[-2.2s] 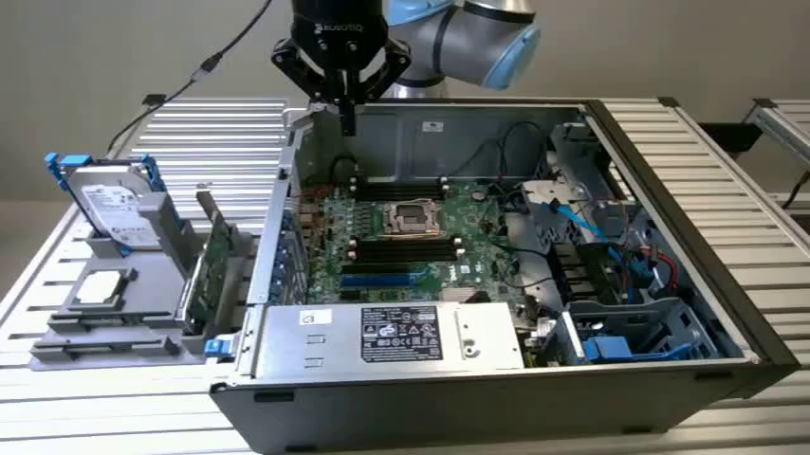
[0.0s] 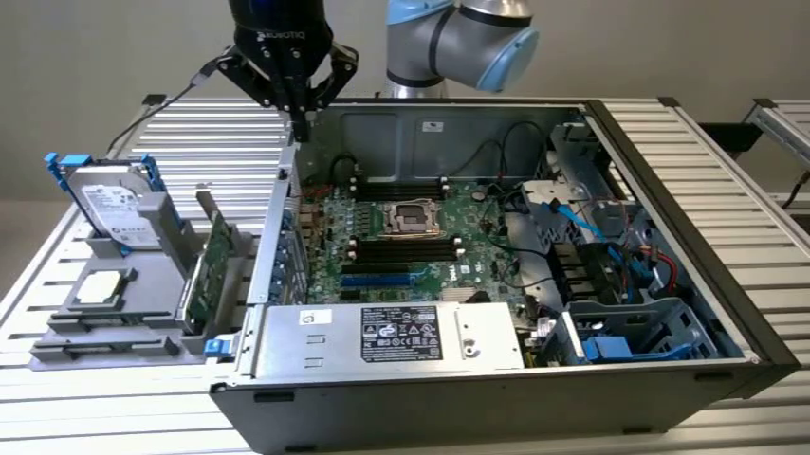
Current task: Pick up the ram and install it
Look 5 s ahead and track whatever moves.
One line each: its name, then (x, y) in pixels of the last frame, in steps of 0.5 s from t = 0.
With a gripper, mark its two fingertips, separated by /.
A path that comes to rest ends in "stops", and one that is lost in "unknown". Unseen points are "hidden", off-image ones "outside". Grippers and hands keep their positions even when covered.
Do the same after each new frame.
gripper: (304, 138)/(304, 138) (283, 141)/(282, 141) (261, 145)/(260, 145) (239, 151)/(238, 151) (217, 156)/(216, 156) (195, 163)/(194, 163) (174, 170)/(174, 170) (158, 177)/(157, 177) (144, 184)/(144, 184) (129, 192)/(128, 192) (115, 199)/(114, 199)

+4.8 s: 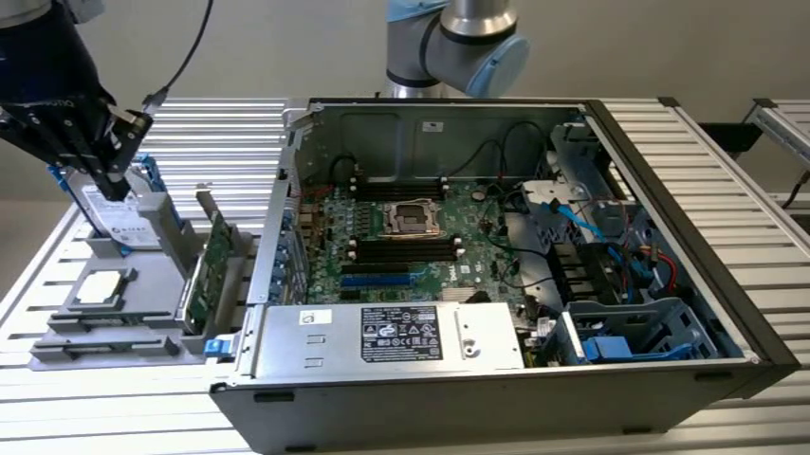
gripper: (120, 196)/(119, 196) (109, 203)/(108, 203) (101, 209)/(101, 209) (96, 214)/(96, 214) (94, 219)/(93, 219) (91, 222)/(91, 222) (90, 226)/(89, 226) (87, 230)/(87, 230) (85, 233)/(84, 233) (83, 236)/(82, 236) (80, 238)/(80, 238)

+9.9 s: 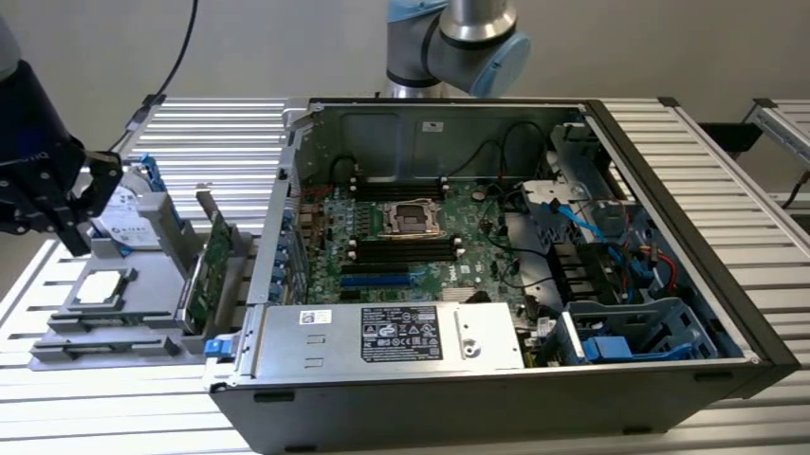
gripper: (82, 251)/(81, 251) (84, 254)/(83, 254) (86, 257)/(85, 258) (88, 260)/(87, 261) (89, 263)/(89, 263) (91, 265)/(90, 265) stops

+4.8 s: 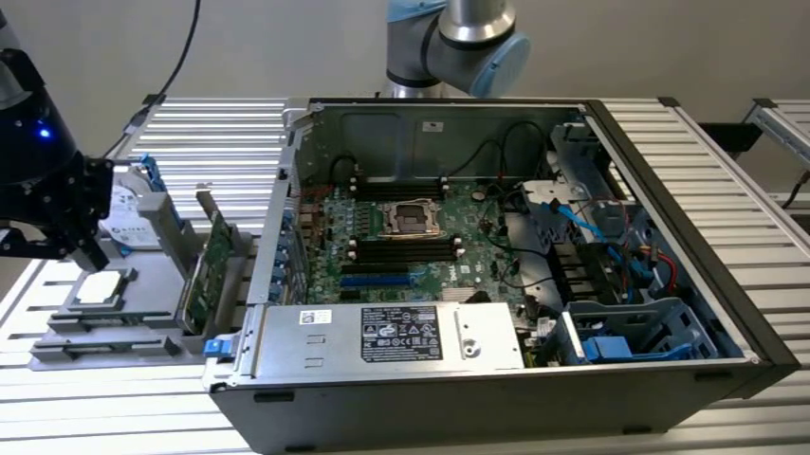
gripper: (95, 269)/(95, 269) (96, 269)/(96, 270) (97, 270)/(97, 270) (99, 270)/(98, 270) (99, 269)/(98, 272) (99, 263)/(91, 279) (95, 270)/(87, 286) (93, 278)/(86, 294) (88, 284)/(80, 300) (86, 291)/(79, 307) (89, 299)/(82, 315)

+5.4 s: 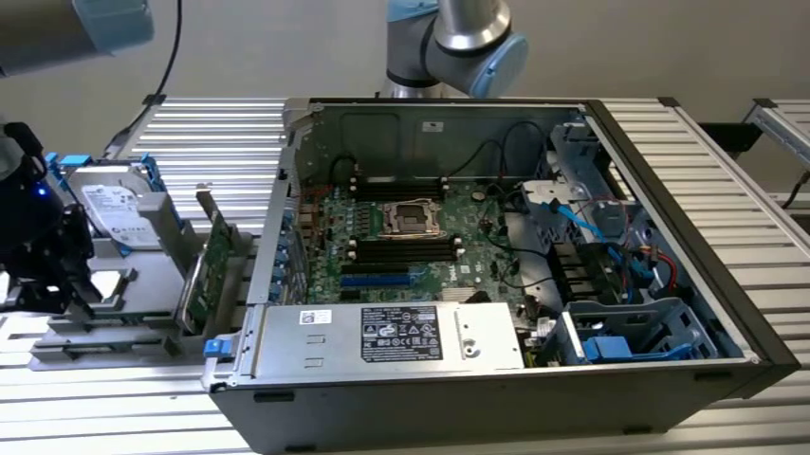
gripper: (91, 305)/(84, 321) (94, 313)/(87, 330) (97, 320)/(90, 337) (101, 326)/(94, 342) (102, 330)/(95, 346) (101, 337)/(95, 354) (102, 342)/(96, 359) stops

